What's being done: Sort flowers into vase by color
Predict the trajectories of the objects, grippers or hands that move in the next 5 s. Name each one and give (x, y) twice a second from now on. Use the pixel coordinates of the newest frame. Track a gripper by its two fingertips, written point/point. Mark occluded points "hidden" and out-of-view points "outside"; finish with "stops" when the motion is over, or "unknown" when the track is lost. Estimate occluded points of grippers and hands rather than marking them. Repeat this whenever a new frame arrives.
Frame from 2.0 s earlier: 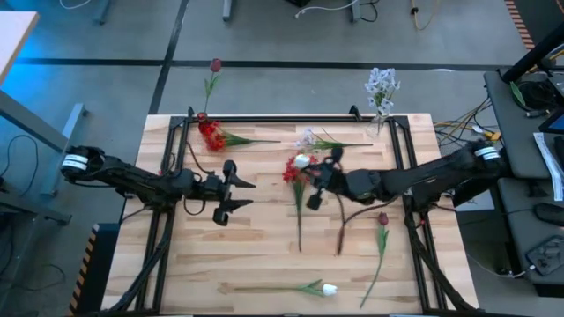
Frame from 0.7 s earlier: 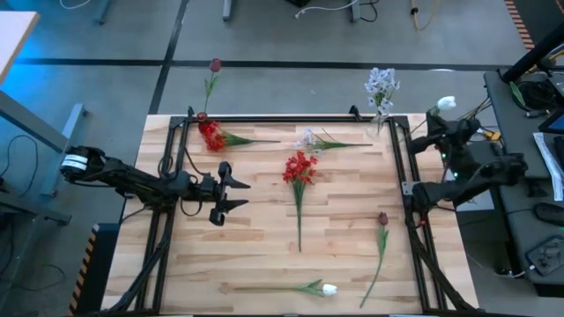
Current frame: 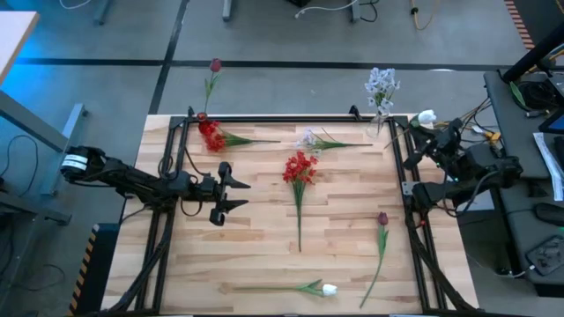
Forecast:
white tulip: (412, 127) (407, 131) (389, 146) (379, 150) (395, 129) (401, 120) (399, 111) (387, 105) (381, 103) (383, 106) (387, 109)
robot's right gripper: (402, 125)/(402, 125) (394, 133)/(394, 133) (376, 147)/(376, 147) (364, 153)/(365, 153) (391, 127)/(391, 127) (401, 110)/(401, 110) (391, 99)/(392, 99) (381, 94)/(383, 93) (380, 91)/(389, 89) (384, 92)/(396, 88) (390, 82)/(403, 79)

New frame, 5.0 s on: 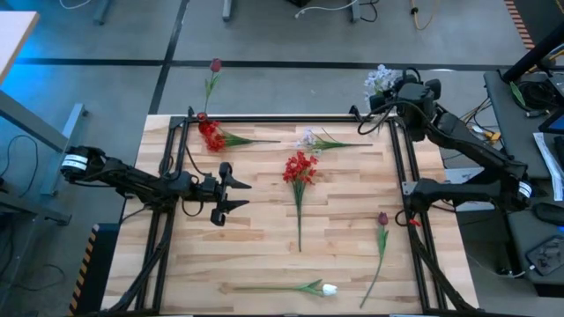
red flower bunch: (300, 184) (300, 184) (300, 184) (300, 184) (300, 184) (293, 183) (273, 169) (263, 180) (252, 187) (245, 186) (249, 181)
robot's left gripper: (251, 188)/(249, 201) (252, 188)/(251, 200) (252, 191)/(252, 200) (252, 198)/(252, 202) (252, 196)/(252, 200) (252, 195)/(252, 199) (254, 197)/(254, 201) (270, 198)/(269, 209) (272, 194)/(271, 206) (271, 195)/(271, 204) (270, 198)/(270, 198)
robot's right gripper: (390, 82)/(403, 79) (363, 95)/(371, 88) (329, 150)/(334, 141) (305, 186)/(311, 179) (294, 197)/(300, 192) (295, 192)/(297, 190) (282, 180)/(282, 180) (274, 189)/(274, 189) (263, 195)/(263, 194) (256, 195)/(256, 195) (255, 190)/(257, 186)

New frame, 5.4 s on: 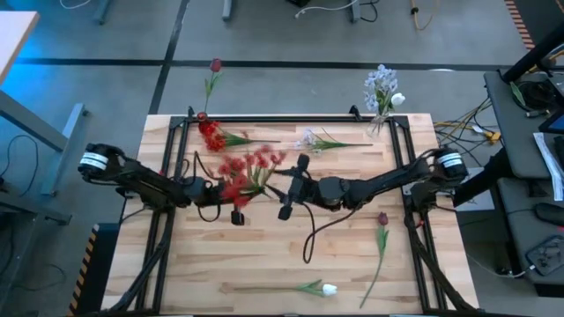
red flower bunch: (251, 177) (226, 154) (200, 122) (183, 89) (191, 82) (195, 80) (198, 81) (202, 81) (206, 80) stops
robot's left gripper: (265, 190)/(265, 190) (252, 171)/(252, 171) (212, 125)/(212, 125) (197, 103)/(197, 103) (198, 96)/(198, 96) (202, 97)/(202, 97) (201, 96)/(204, 97) (198, 98)/(206, 99) (194, 100)/(203, 101) (207, 109)/(215, 113) (243, 156)/(246, 164)
robot's right gripper: (265, 181)/(269, 170) (285, 170)/(288, 162) (304, 164)/(304, 164) (305, 166)/(305, 166) (305, 166)/(305, 166) (306, 167)/(306, 166) (306, 167)/(306, 167) (305, 167)/(305, 167) (305, 167)/(305, 167) (305, 169)/(305, 169) (311, 178)/(312, 176)

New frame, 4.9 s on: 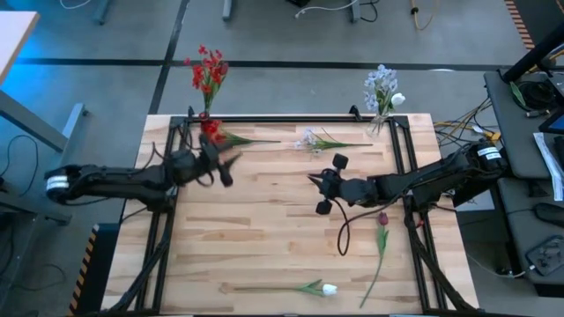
pale lavender-white flower bunch: (323, 143) (323, 143) (323, 143) (323, 143) (323, 143) (323, 143) (323, 142) (324, 131) (338, 127) (374, 118) (416, 107)
robot's left gripper: (238, 145)/(242, 153) (252, 178)/(254, 187) (259, 190)/(260, 197) (263, 196)/(264, 202) (264, 197)/(264, 203) (265, 203)/(265, 209) stops
robot's right gripper: (308, 176)/(308, 175) (317, 192)/(321, 183) (318, 187)/(322, 178) (321, 159)/(325, 150) (322, 149)/(325, 139) (321, 146)/(323, 137) (324, 146)/(325, 141) (321, 132)/(321, 131) (335, 128)/(335, 127) (376, 122)/(377, 122) (414, 112)/(415, 112)

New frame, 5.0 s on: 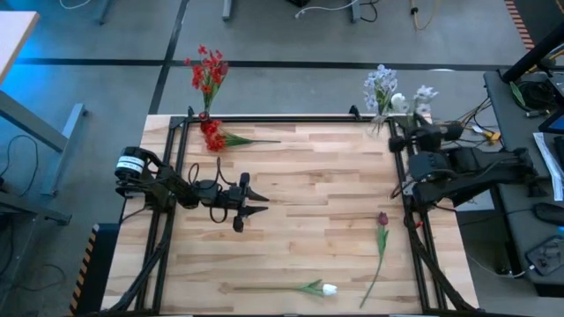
pale lavender-white flower bunch: (416, 107) (421, 113) (421, 117) (429, 122) (415, 130) (395, 128) (380, 120) (404, 111) (418, 107) stops
robot's right gripper: (414, 112)/(415, 112) (415, 120)/(416, 120) (395, 128)/(395, 128) (410, 128)/(410, 128) (396, 138)/(396, 138) (366, 154)/(366, 154) (365, 130)/(365, 130) (393, 115)/(393, 115) (411, 107)/(411, 107) (410, 106)/(410, 106) (406, 101)/(406, 101)

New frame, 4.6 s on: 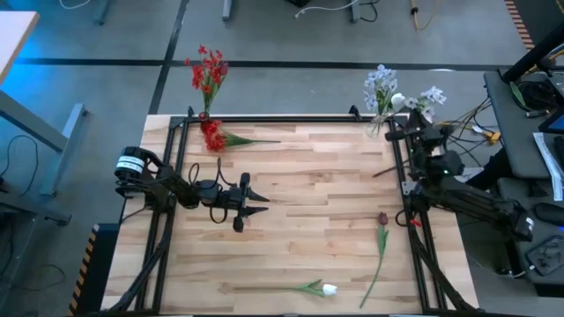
pale lavender-white flower bunch: (418, 106) (413, 105) (408, 105) (404, 106) (396, 108) (391, 108) (386, 107) (382, 106) stops
robot's left gripper: (269, 202)/(269, 208) (269, 202)/(269, 208) (269, 202)/(269, 208) (269, 202)/(269, 208) (269, 202)/(269, 208) (269, 202)/(269, 208) (269, 202)/(269, 208) (265, 201)/(265, 206) (247, 183)/(247, 188) (241, 162)/(241, 165) (247, 147)/(247, 154)
robot's right gripper: (408, 105)/(408, 105) (406, 101)/(406, 101) (399, 103)/(401, 102) (395, 104)/(404, 104) (389, 101)/(401, 101) (391, 100)/(403, 99) (393, 93)/(405, 90) (398, 89)/(404, 86) (389, 91)/(389, 91) (367, 101)/(370, 98) (366, 104)/(369, 100)

